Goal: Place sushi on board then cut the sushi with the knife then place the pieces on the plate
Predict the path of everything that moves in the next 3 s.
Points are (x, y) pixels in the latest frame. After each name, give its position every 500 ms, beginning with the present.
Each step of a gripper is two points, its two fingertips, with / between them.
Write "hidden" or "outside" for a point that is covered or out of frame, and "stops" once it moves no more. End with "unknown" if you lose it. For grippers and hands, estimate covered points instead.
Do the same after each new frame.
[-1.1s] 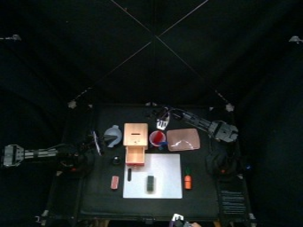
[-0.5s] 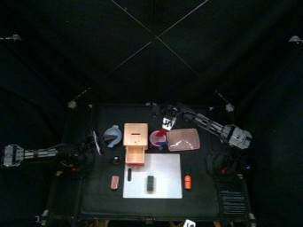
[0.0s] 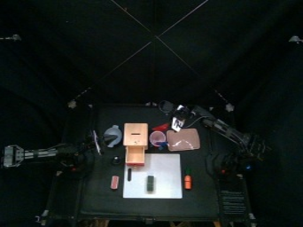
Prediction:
red plastic knife: (165, 127) (158, 137) (157, 142) (158, 143) (158, 143) (159, 144) (161, 146)
wooden drawer with red front: (135, 156) (135, 156) (135, 156) (135, 156) (135, 156) (135, 151) (135, 147)
left gripper: (117, 136)/(117, 138) (121, 145)/(121, 146) (134, 166)/(133, 167) (136, 171)/(135, 172) (136, 167)/(136, 169) (137, 162)/(137, 163) (137, 157)/(137, 159)
right gripper: (169, 126)/(169, 124) (167, 138)/(167, 136) (167, 143)/(167, 141) (168, 144)/(168, 141) (168, 144)/(168, 142) (169, 145)/(169, 143) (171, 147)/(171, 145)

